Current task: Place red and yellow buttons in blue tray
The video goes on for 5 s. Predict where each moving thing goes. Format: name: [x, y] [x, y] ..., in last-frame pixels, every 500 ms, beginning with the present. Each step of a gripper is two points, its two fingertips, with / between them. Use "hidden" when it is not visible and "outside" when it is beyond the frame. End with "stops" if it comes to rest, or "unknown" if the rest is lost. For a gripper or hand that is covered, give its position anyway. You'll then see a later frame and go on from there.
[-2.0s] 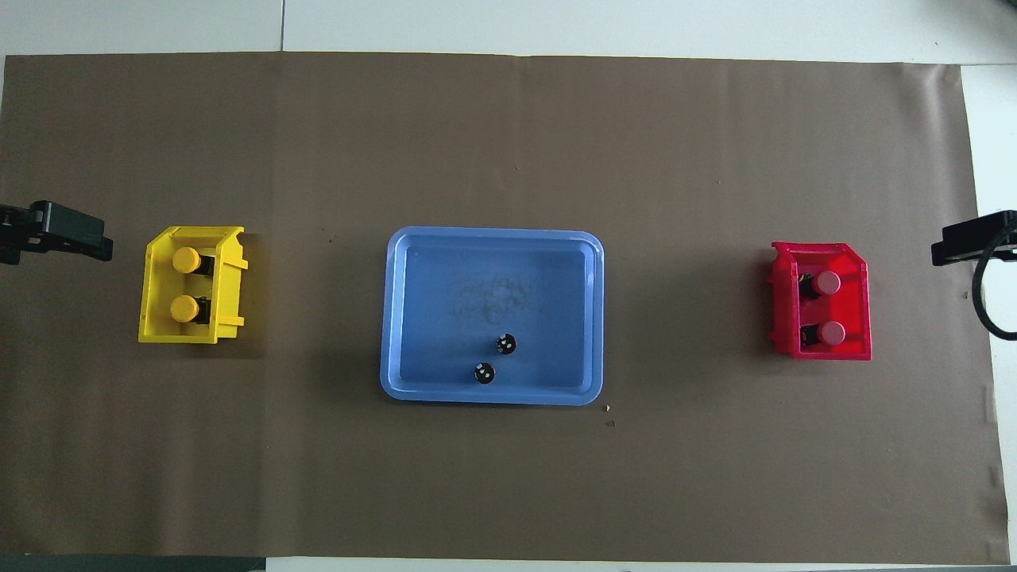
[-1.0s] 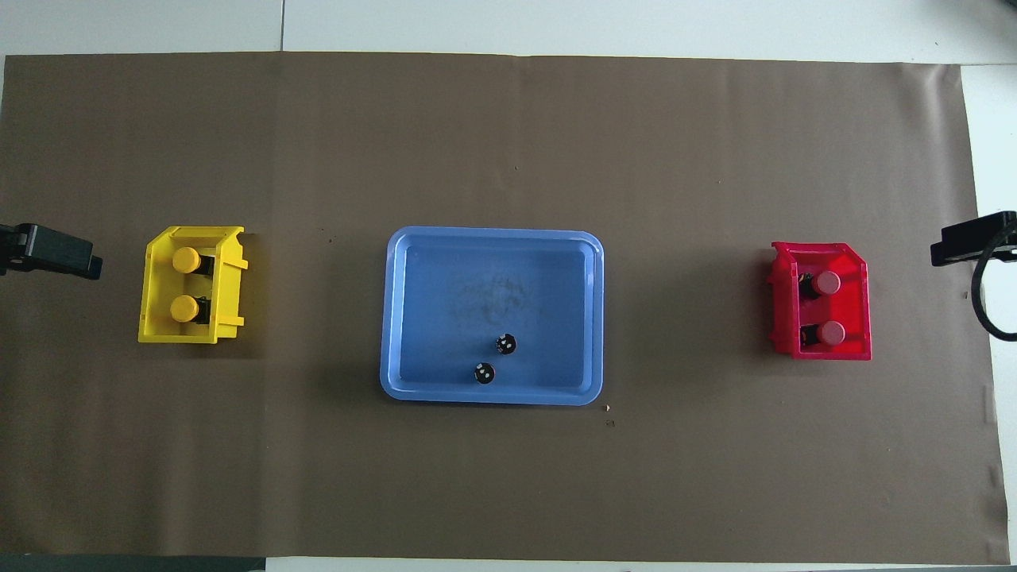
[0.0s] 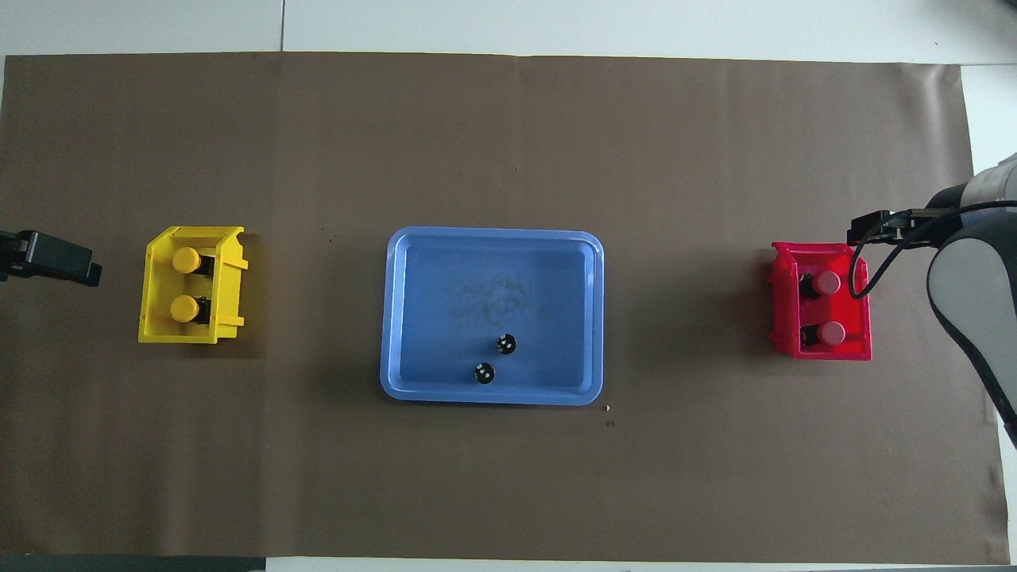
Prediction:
yellow button with black base: [192, 261] [192, 261] [192, 261] [192, 261] [192, 261] [192, 261] [192, 261] [192, 261] [192, 261] [191, 260] [221, 261]
red button with black base: [820, 284] [820, 284] [820, 284] [820, 284] [820, 284] [822, 283] [830, 273] [780, 242] [590, 232] hidden hidden
robot's left gripper: [88, 274]/[1, 270] [100, 284]/[15, 280] [104, 290]/[20, 287] [106, 290]/[22, 286] [106, 290]/[22, 287] [110, 291]/[27, 287] [141, 256]/[71, 255] [182, 248]/[132, 248] [195, 253]/[147, 253] [200, 258]/[171, 258] [172, 239]/[143, 240]
robot's right gripper: [906, 240]/[852, 237] [850, 251]/[805, 250] [849, 266]/[806, 266] [845, 274]/[810, 276] [843, 279]/[809, 281] [846, 285]/[821, 287] [876, 268]/[848, 271] [824, 219]/[791, 220] [567, 246]/[539, 242] [523, 279]/[497, 275] [570, 256]/[509, 246]

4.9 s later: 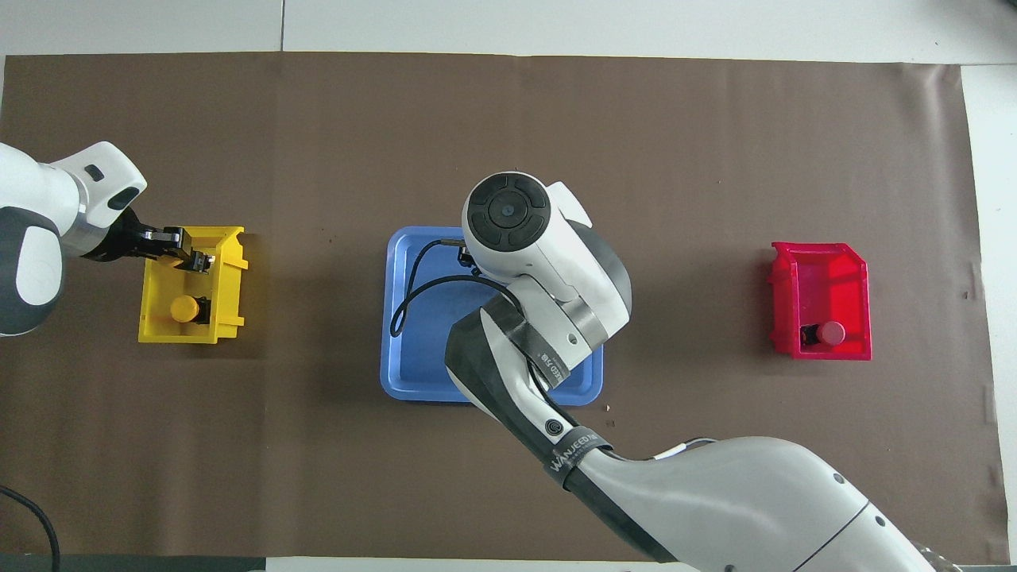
yellow button with black base: [184, 259] [332, 267] [428, 273] [438, 276] [448, 279] stops
yellow button with black base: [191, 310] hidden hidden hidden hidden [191, 310] [191, 310] [191, 310] [191, 310] [177, 296] [233, 275]
red button with black base: [823, 334] [823, 334] [823, 334] [823, 334] [823, 334] [823, 334] [823, 334] [810, 295] [694, 268] [570, 280] [572, 286]
robot's left gripper: [181, 251]/[154, 251] [332, 233]/[304, 239] [449, 271]/[423, 278] [466, 270]/[432, 280] [409, 259]/[340, 270] [159, 239]/[79, 240] [153, 251]/[80, 251] [184, 282]/[129, 284] [201, 307]/[155, 308] [188, 304]/[162, 304] [253, 259]/[222, 264]
robot's right gripper: [544, 273]/[493, 264] [770, 221]/[698, 219] [860, 279]/[805, 281] [853, 304]/[811, 305] [855, 316]/[815, 318] [850, 328]/[812, 329] [840, 330]/[814, 331] [884, 288]/[854, 291] [658, 253]/[629, 249] [589, 277]/[563, 274] [591, 289]/[564, 286]

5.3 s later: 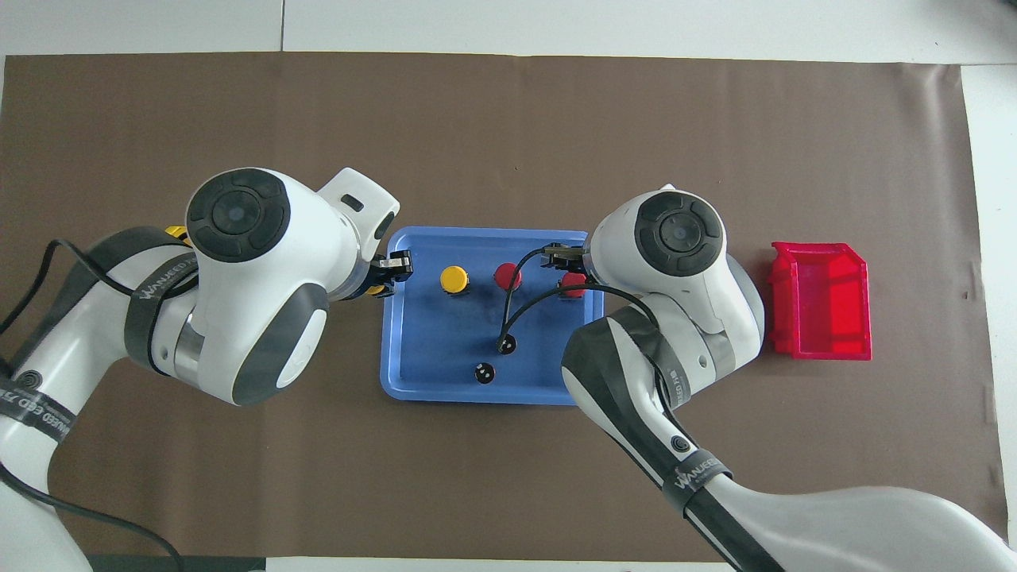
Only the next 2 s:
yellow button with black base: [378, 284] [412, 285] stops
robot's left gripper: [385, 276]/[357, 281] [420, 279]/[395, 283] [422, 274]/[376, 280] [316, 255]/[243, 252] [127, 241]/[41, 245]
robot's right gripper: [620, 269]/[563, 262] [818, 215]/[741, 207] [978, 258]/[883, 250] outside/[931, 250] outside/[924, 249]

